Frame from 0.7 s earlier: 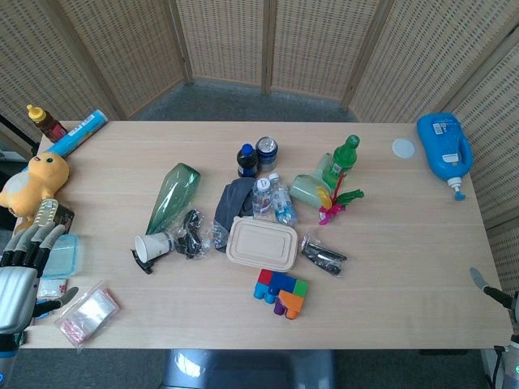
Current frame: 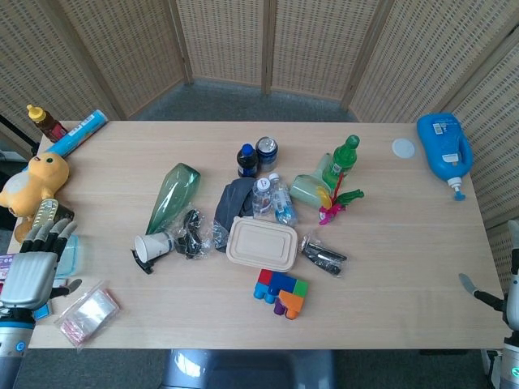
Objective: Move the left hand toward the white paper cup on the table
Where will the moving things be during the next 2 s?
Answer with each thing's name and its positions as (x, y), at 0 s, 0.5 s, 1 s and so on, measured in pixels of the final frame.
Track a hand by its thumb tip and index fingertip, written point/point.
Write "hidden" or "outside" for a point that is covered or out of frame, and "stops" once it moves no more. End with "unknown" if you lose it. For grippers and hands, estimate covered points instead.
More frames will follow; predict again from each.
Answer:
white paper cup: (154, 246) (154, 246) (155, 246) (159, 245) (165, 244)
left robot hand: (80, 281)/(75, 223) (124, 275)/(127, 222) (142, 277)/(148, 226) (149, 272)/(153, 228) (159, 263)/(162, 229)

